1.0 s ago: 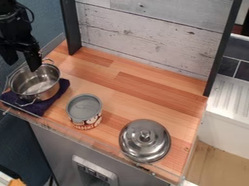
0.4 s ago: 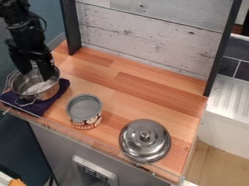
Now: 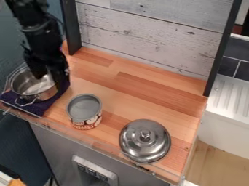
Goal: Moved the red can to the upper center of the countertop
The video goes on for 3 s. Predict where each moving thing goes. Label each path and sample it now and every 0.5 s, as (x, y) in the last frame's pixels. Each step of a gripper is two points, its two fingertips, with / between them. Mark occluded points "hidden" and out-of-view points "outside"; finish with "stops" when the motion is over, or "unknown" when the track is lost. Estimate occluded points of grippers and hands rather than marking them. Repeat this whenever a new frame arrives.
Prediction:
red can with gray lid: (84, 112) (84, 112) (84, 112) (90, 106) (98, 96) (107, 86) (112, 80)
black robot gripper: (39, 78)/(60, 89) (53, 103)/(74, 118) (51, 114)/(73, 131) (53, 109)/(76, 125) (68, 101)/(90, 113) (82, 92)/(104, 102) (91, 87)/(112, 96)

